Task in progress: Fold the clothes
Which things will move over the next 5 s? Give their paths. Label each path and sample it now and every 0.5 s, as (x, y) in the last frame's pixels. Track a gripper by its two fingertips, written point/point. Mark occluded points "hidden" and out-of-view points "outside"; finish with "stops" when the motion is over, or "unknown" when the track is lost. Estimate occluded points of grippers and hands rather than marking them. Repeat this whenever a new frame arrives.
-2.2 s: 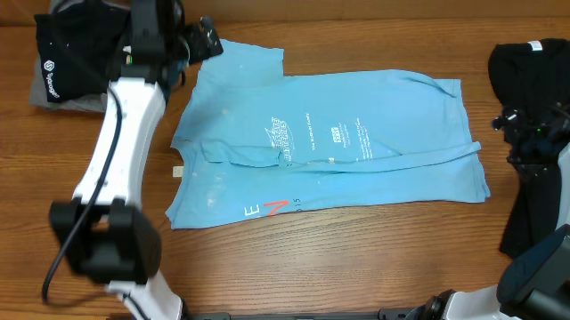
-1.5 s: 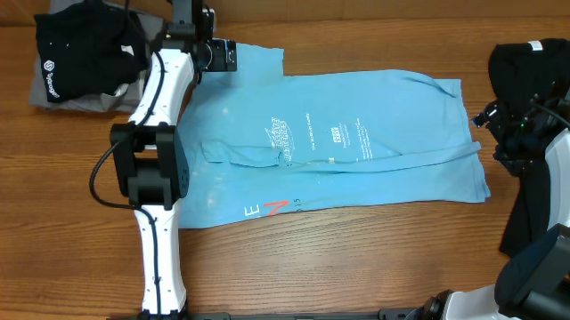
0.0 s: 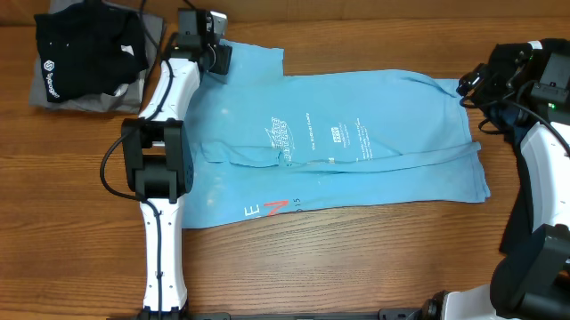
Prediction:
robot's left gripper: (207, 52)/(228, 57) (200, 54)/(225, 59) (212, 57)/(220, 59) (206, 56)/(222, 59) (195, 54)/(227, 59) (191, 55)/(226, 57) stops
robot's right gripper: (461, 80)/(493, 107) (454, 89)/(484, 115) (455, 89)/(482, 113) (436, 66)/(466, 86) (430, 78)/(458, 98) (429, 79)/(455, 99) (432, 81)/(454, 98) (436, 76)/(458, 92) (434, 75)/(457, 92) (443, 85)/(450, 90) (450, 79)/(452, 81)

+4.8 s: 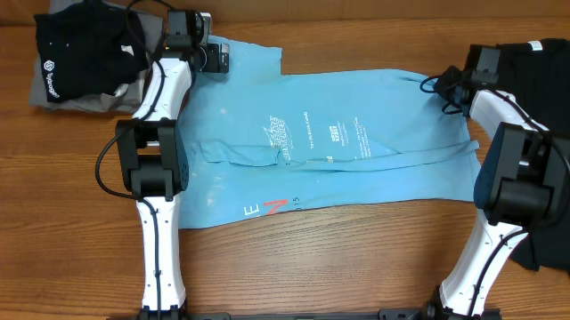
light blue printed t-shirt: (319, 140) (319, 140) (319, 140) (319, 140) (319, 140) (320, 140) (321, 140) (322, 151) (321, 156) (323, 164) (325, 171)
robot's left gripper: (190, 56)/(225, 57) (187, 57)/(218, 58) (196, 60)/(213, 60) (205, 63)/(205, 63) (205, 61)/(205, 61) (201, 53)/(201, 53) (193, 62)/(193, 62) (198, 79)/(198, 79) (205, 75)/(205, 75) (201, 132)/(201, 132) (196, 156)/(196, 156)
robot's right gripper: (448, 84)/(450, 86) (450, 80)/(452, 81) (449, 82)/(451, 83) (449, 83)/(450, 84) (452, 80)/(452, 80) (453, 81)/(454, 81) (459, 82)/(460, 82) (479, 99)/(479, 99) (488, 118)/(488, 118) (484, 125)/(484, 125) (503, 143)/(503, 143)

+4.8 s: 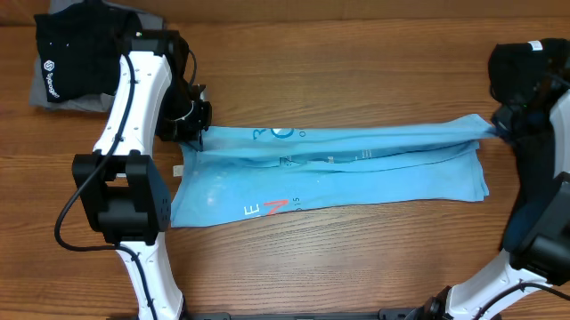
light blue printed t-shirt: (325, 170) (325, 172) (325, 172) (325, 174) (325, 174) (325, 174) (325, 174) (325, 174) (324, 174) (329, 174) (337, 174)
robot's left gripper: (200, 150)/(201, 150) (189, 163)/(189, 163) (191, 180)/(191, 180) (185, 200)/(200, 197) (173, 195)/(214, 186) (175, 182)/(214, 173) (176, 176)/(215, 167) stops
robot's right gripper: (501, 136)/(501, 136) (498, 154)/(498, 154) (499, 160)/(500, 160) (485, 153)/(516, 178) (489, 136)/(526, 164) (493, 146)/(527, 170) (489, 142)/(515, 164) (477, 148)/(500, 170) (454, 158)/(460, 164) (463, 164)/(463, 164) (494, 157)/(495, 157)

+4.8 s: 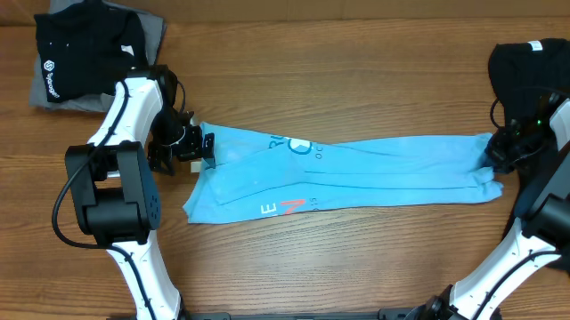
light blue printed t-shirt: (338, 174) (335, 172) (308, 173) stops
robot's left gripper: (176, 175)/(215, 167) (176, 176)/(215, 167) (176, 176)/(215, 167) (176, 176)/(215, 168) (176, 176)/(215, 168) (176, 176)/(215, 168) (176, 176)/(215, 168) (176, 176)/(215, 167) (176, 176)/(215, 167) (177, 168)/(215, 160) (172, 159)/(206, 146)
robot's right gripper: (486, 168)/(486, 168) (462, 141)/(463, 141) (398, 146)/(398, 146) (358, 162)/(379, 166) (381, 154)/(408, 162) (370, 149)/(397, 159) (362, 161)/(381, 169) (343, 151)/(356, 156) (366, 130)/(399, 146) (412, 137)/(447, 155) (441, 141)/(475, 163)

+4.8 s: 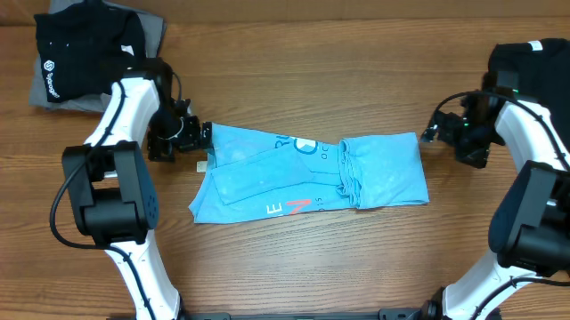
light blue printed t-shirt: (306, 173) (306, 173) (306, 173) (297, 174) (282, 174) (261, 167) (273, 165) (291, 167) stops
robot's left gripper: (175, 161)/(212, 152) (178, 170)/(210, 157) (200, 173)/(227, 161) (223, 174)/(237, 169) (206, 177)/(207, 177) (165, 138)/(165, 138) (232, 123)/(233, 123) (277, 127)/(278, 127) (293, 134)/(294, 134) (314, 140)/(317, 141) (314, 145)/(323, 146)
robot's right gripper: (424, 139)/(459, 158) (444, 141)/(478, 164) (444, 141)/(478, 164) (442, 141)/(476, 163) (438, 137)/(469, 161) (420, 131)/(453, 151) (401, 126)/(434, 142) stops

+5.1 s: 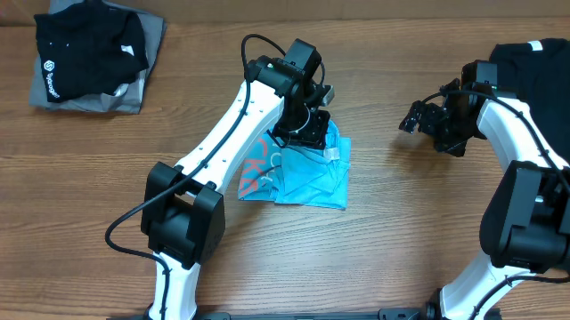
robot's left gripper: (315, 145)/(324, 146) (270, 137)/(295, 139) (270, 153)/(295, 154) (283, 158)/(307, 160) (274, 157)/(297, 159) (294, 158)/(294, 158) (324, 181)/(325, 181) (322, 159)/(343, 170) (269, 119)/(299, 122) (290, 133)/(317, 134) (299, 127)/(320, 127)

